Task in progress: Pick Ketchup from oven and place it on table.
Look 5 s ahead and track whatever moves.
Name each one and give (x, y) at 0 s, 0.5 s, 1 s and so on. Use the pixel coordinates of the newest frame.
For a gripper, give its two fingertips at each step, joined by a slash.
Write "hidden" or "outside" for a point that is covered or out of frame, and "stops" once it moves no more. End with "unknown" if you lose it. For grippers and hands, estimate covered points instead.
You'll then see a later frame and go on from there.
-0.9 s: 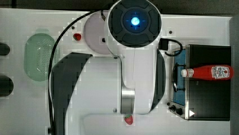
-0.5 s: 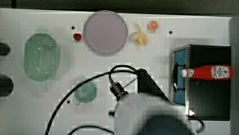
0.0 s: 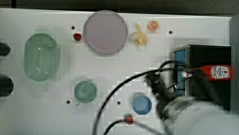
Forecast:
red ketchup bottle: (208, 73) (208, 73) (208, 73) (207, 72) (206, 71) (209, 72) (210, 78) (179, 77) (159, 76) hidden hidden
gripper: (165, 110)/(151, 82) (200, 94)/(196, 71) (227, 96)/(227, 74) (223, 85)/(225, 66) (216, 81)/(217, 63) (218, 80)/(219, 66) (222, 86)/(223, 71) (220, 77)/(217, 59) (151, 62)/(142, 45) (117, 77)/(107, 65) (129, 78)/(123, 68)

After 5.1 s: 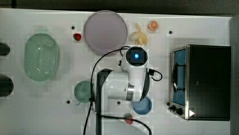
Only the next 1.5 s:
gripper: (131, 81)/(125, 71) (133, 88)/(125, 76) (130, 78)/(120, 63) (136, 53)/(120, 28)

